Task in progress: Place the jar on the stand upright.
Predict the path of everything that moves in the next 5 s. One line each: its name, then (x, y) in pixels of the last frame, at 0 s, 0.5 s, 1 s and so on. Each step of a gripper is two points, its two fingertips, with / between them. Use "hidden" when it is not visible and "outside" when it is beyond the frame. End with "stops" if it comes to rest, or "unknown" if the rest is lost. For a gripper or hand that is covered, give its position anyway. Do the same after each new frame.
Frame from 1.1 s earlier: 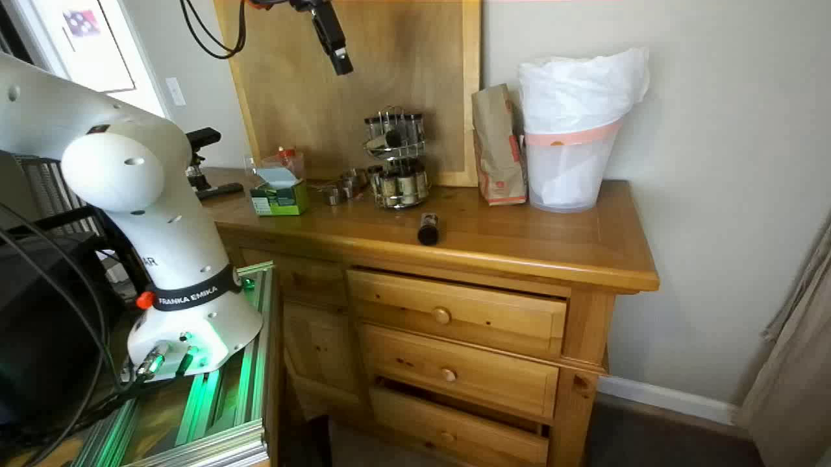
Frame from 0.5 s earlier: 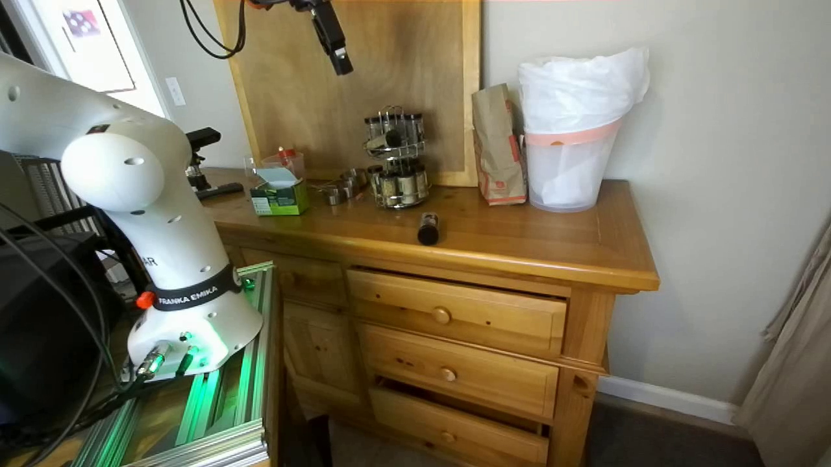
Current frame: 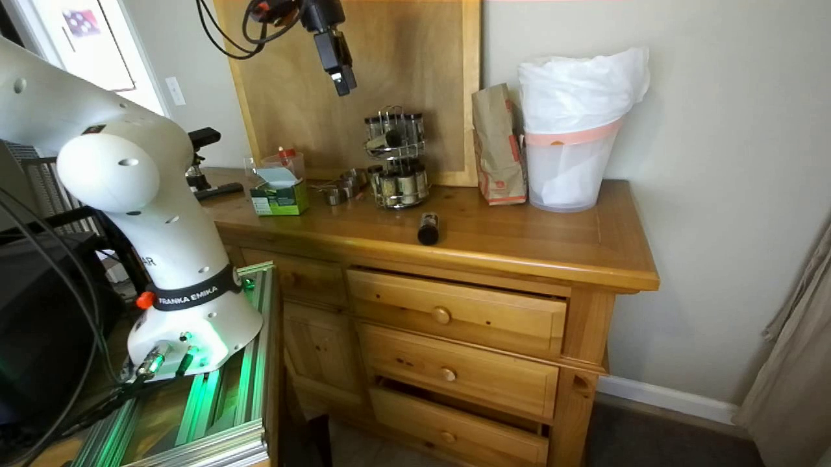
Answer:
gripper: (346, 94)/(353, 89) (348, 106)/(358, 99) (348, 113)/(370, 105) (371, 123)/(390, 113) (378, 131)/(398, 120) (385, 152)/(406, 144) (385, 147)/(409, 141) (387, 149)/(401, 146) (387, 148)/(399, 145) (386, 129)/(399, 126) (382, 126)/(396, 122)

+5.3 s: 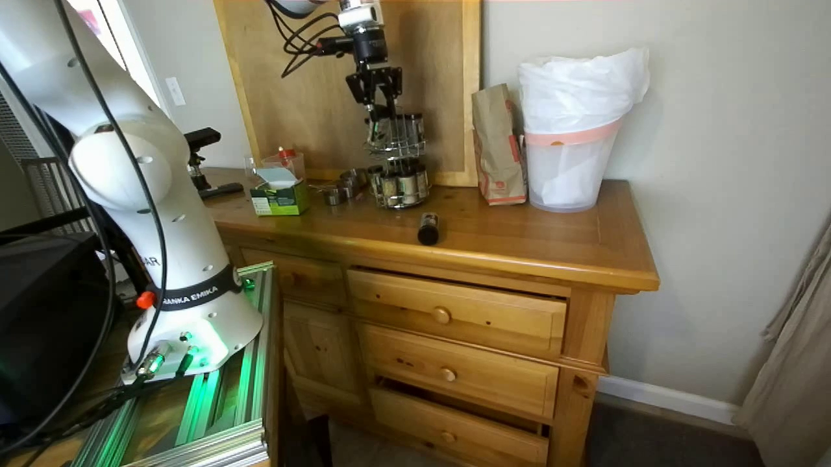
glass spice jar with black lid: (379, 126) (364, 114) (356, 110) (359, 115) (363, 119) (367, 124) (372, 129) stops
gripper: (378, 121)/(393, 117) (361, 107)/(377, 102) (351, 102)/(367, 95) (349, 112)/(362, 105) (357, 107)/(365, 100) (365, 117)/(371, 112) (369, 120)/(375, 115) (372, 125)/(377, 120) (372, 128)/(380, 122) (371, 125)/(382, 116) (366, 118)/(377, 108)

